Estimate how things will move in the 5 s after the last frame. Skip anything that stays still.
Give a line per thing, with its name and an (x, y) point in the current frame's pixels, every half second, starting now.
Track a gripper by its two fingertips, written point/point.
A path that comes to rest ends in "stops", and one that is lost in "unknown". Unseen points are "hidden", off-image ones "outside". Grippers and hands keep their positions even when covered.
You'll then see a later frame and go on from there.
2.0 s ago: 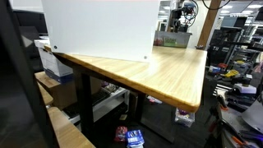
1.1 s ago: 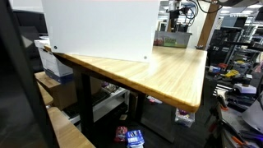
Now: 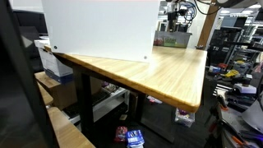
gripper: (172, 34)/(171, 34) (172, 35)/(171, 35) (171, 37)/(171, 37) (171, 38)/(171, 38) (169, 39)/(170, 39) (168, 39)/(169, 39) (168, 40)/(169, 40) (169, 40)/(170, 40) (171, 36)/(171, 36) (172, 34)/(172, 34) (171, 36)/(172, 36)

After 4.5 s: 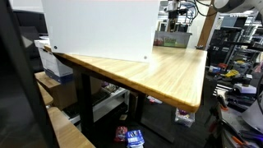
gripper: (171, 34)/(172, 34) (171, 36)/(172, 36) (170, 36)/(171, 36) (170, 36)/(172, 36) (171, 36)/(173, 36) (171, 37)/(174, 37) stops

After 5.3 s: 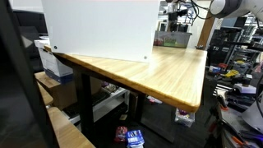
gripper: (172, 36)/(173, 36) (175, 34)/(175, 33) (179, 32)/(179, 31) (179, 33)/(180, 32) (175, 34)/(176, 34) (171, 36)/(171, 36) (169, 36)/(170, 36) (169, 36)/(170, 35) (170, 35)/(173, 34) (176, 33)/(178, 33) (177, 35)/(178, 35)

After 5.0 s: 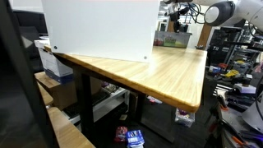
wooden spoon: (174, 36) (174, 37) (174, 38) (173, 38) (172, 37) (171, 36) (170, 36) (168, 34) (166, 33) (163, 31) (160, 29)
gripper: (177, 35)/(178, 35) (177, 38)/(178, 38) (177, 40)/(177, 40) (176, 39)/(176, 39) (174, 38)/(174, 38) (173, 38)/(173, 38) (171, 37)/(171, 37) (170, 35)/(170, 35) (168, 33)/(168, 33) (165, 32)/(165, 32) (160, 30)/(160, 30)

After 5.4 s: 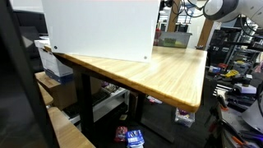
red snack packet: (157, 36) (156, 35) (155, 35) (155, 39) stops
gripper: (156, 28)/(156, 28) (154, 28)/(154, 28) (154, 28)/(154, 28) (152, 27)/(152, 27) (152, 28)/(152, 28) (154, 28)/(154, 28) (158, 27)/(158, 27) (161, 25)/(162, 25) (165, 26)/(166, 26) (166, 26)/(165, 25) (165, 24)/(160, 25)

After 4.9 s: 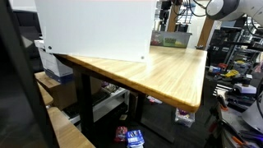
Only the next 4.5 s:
gripper: (165, 24)/(161, 25) (164, 24)/(159, 25) (164, 24)/(159, 24) (162, 23)/(158, 24) (161, 23)/(156, 23) (160, 23)/(156, 23) (161, 22)/(157, 23) (162, 21)/(159, 22) (164, 19)/(161, 20) (164, 17)/(161, 17)

